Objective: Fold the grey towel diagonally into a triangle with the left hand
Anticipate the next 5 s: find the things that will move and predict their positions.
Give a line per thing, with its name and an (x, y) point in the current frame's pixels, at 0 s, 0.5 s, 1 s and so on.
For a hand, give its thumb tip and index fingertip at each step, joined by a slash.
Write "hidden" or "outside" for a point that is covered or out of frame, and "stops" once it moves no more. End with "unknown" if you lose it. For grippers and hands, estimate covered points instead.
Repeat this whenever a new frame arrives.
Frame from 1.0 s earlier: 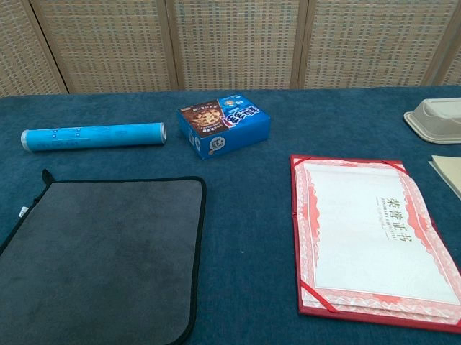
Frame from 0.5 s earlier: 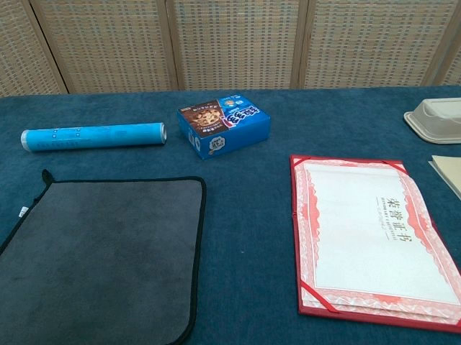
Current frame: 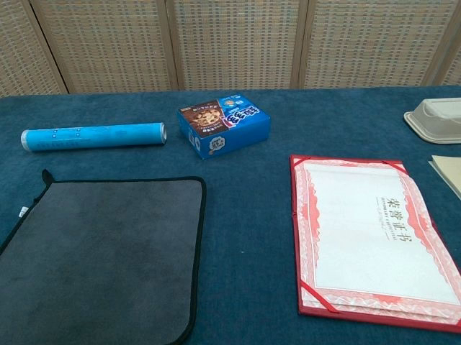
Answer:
grey and green towel: (98, 263) (98, 263) (98, 263) (98, 263) (98, 263) (98, 263) (98, 263) (98, 263) (100, 260) (108, 254) (121, 247)
left robot hand: outside outside outside outside outside outside outside outside (0, 286)/(0, 276) (41, 252)/(39, 242) (96, 217)/(93, 209)

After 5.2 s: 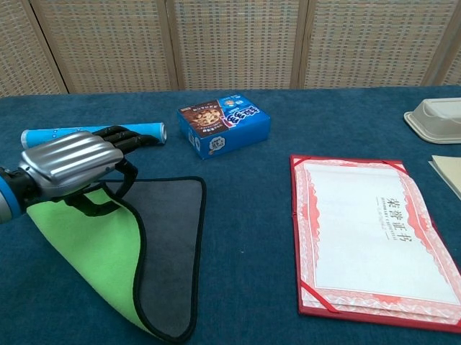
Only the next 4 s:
grey and green towel: (127, 244) (134, 239) (137, 236) (138, 233) stops
left robot hand: (119, 205)/(116, 198) (151, 193)/(148, 186) (170, 190)/(167, 184) (171, 186)/(168, 179) (166, 180)/(172, 165) (160, 181)/(191, 132) (136, 177)/(167, 112) (56, 170)/(84, 86) outside

